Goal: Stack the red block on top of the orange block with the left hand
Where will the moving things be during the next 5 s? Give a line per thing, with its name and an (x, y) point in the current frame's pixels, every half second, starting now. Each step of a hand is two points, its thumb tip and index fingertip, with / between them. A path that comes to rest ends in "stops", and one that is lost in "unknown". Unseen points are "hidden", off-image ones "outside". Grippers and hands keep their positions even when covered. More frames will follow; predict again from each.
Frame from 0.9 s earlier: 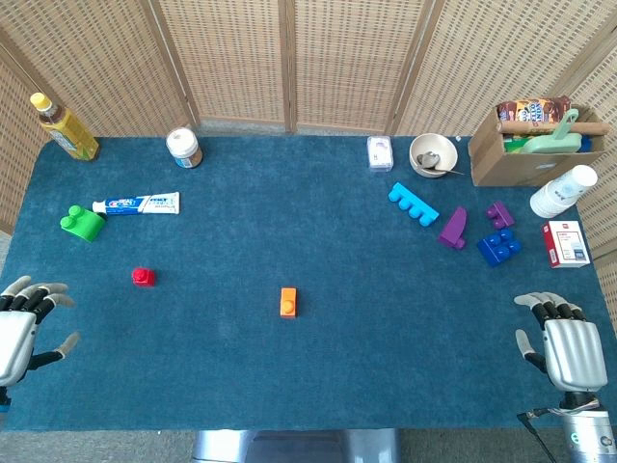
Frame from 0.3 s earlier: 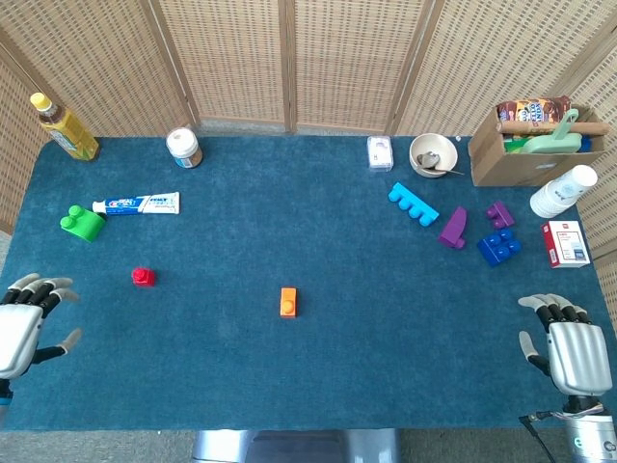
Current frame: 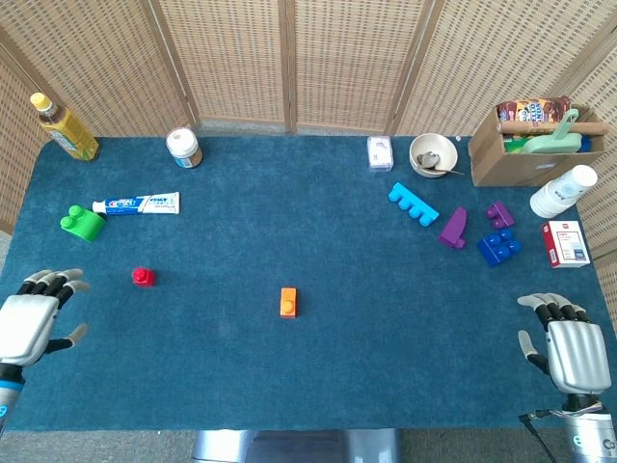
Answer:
red block: (144, 277) (144, 277) (144, 277) (144, 277) (144, 277) (145, 279) (152, 278) (170, 284) (194, 286) (219, 289) (243, 295)
left hand: (85, 326)/(89, 288) (97, 305)/(101, 272) (119, 291)/(122, 256) (133, 293)/(139, 259) (137, 293)/(143, 262) (146, 288)/(146, 270) (154, 287)/(153, 269) (171, 293)/(172, 273) (194, 296)/(197, 275) (220, 300)/(222, 279) (244, 305)/(246, 285)
right hand: (522, 332)/(518, 300) (525, 331)/(522, 300) (527, 330)/(523, 298) (527, 329)/(524, 297) (530, 330)/(527, 298) (532, 331)/(530, 299) (531, 332)/(529, 300) (532, 333)/(529, 302) (535, 335)/(533, 304) (542, 338)/(541, 307) (548, 341)/(549, 310)

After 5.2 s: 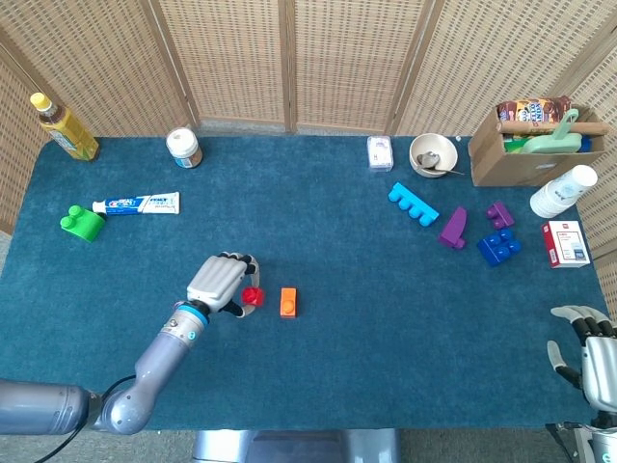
red block: (253, 296) (274, 301) (277, 303) (279, 304) (281, 305) stops
left hand: (254, 307)/(255, 287) (276, 312)/(278, 290) (279, 314)/(280, 293) (281, 315)/(281, 294) (282, 316)/(284, 295) (285, 317)/(286, 295) (285, 317)/(286, 296) (283, 317)/(285, 296) (280, 315)/(286, 287) (276, 313)/(288, 275) (246, 306)/(257, 263)
right hand: (550, 342)/(551, 311) (557, 344)/(558, 313) (562, 346)/(564, 314) (563, 347)/(565, 316) (565, 349)/(568, 318) (567, 350)/(570, 320) (569, 352)/(572, 321) (569, 352)/(573, 321) (569, 351)/(573, 320) (568, 350)/(571, 319) (569, 339)/(572, 308)

